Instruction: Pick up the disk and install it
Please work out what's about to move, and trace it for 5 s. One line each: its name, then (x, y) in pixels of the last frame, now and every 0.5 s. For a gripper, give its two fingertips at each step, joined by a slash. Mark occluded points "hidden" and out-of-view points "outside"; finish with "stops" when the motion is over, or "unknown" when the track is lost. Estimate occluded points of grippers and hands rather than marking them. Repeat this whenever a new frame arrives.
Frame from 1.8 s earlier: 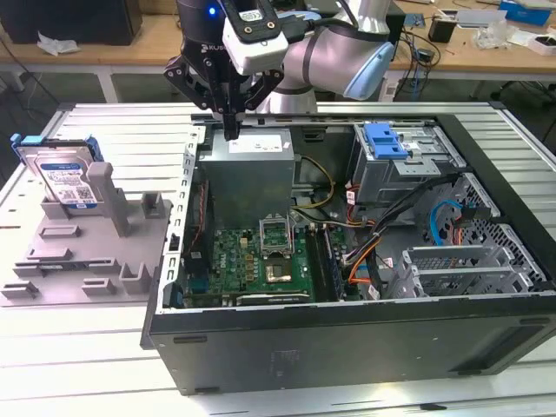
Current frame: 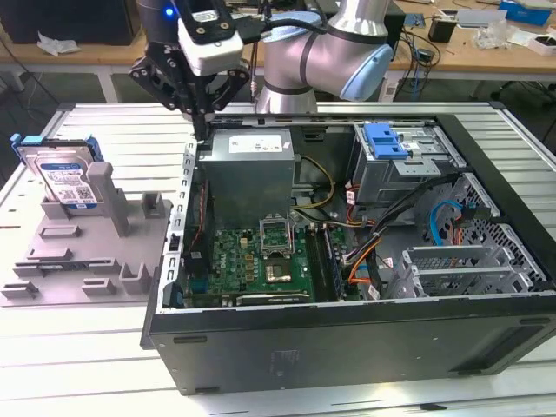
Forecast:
gripper: (204, 137)/(204, 137) (191, 135)/(191, 135) (170, 133)/(169, 133) (154, 131)/(154, 131) (129, 125)/(129, 125) (113, 121)/(113, 121) (97, 118)/(97, 118) (78, 113)/(77, 113) (62, 109)/(62, 109) stops

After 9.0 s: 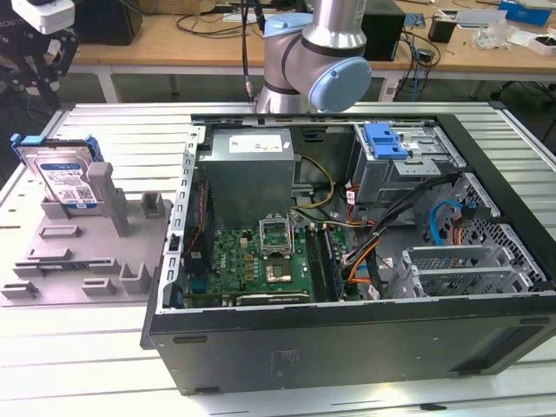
gripper: (56, 109)/(56, 109) (56, 109)/(55, 109) (55, 109)/(54, 109) (54, 109)/(54, 109) (54, 109)/(53, 109) (55, 109)/(51, 111) (59, 105)/(45, 114) (59, 104)/(43, 116) (58, 102)/(42, 117) (55, 102)/(40, 118) (48, 104)/(33, 119)

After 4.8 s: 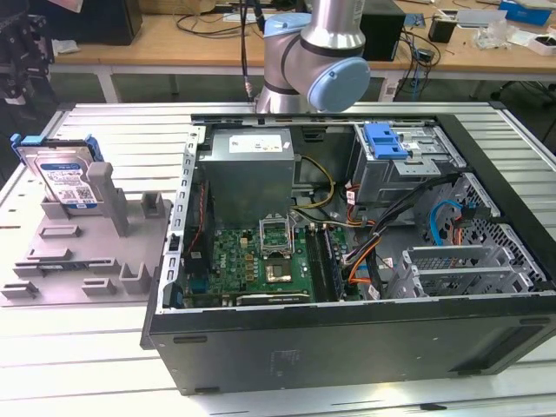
gripper: (50, 103)/(35, 119) (46, 104)/(31, 120) (42, 106)/(29, 121) (40, 107)/(27, 123) (37, 110)/(26, 125) (38, 110)/(26, 126) (38, 110)/(26, 126) (39, 112)/(28, 128) (40, 115)/(28, 130) (40, 118)/(28, 133) (41, 122)/(30, 137)

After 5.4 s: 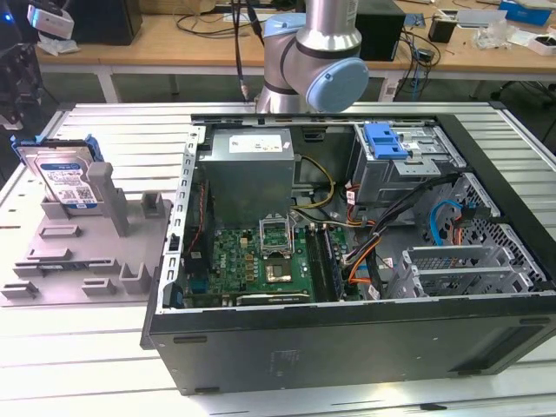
gripper: (42, 125)/(31, 141) (42, 129)/(32, 145) (44, 131)/(33, 147) (44, 132)/(33, 149) (43, 135)/(32, 151) (43, 136)/(32, 152) (45, 138)/(35, 154) (48, 141)/(37, 158) stops

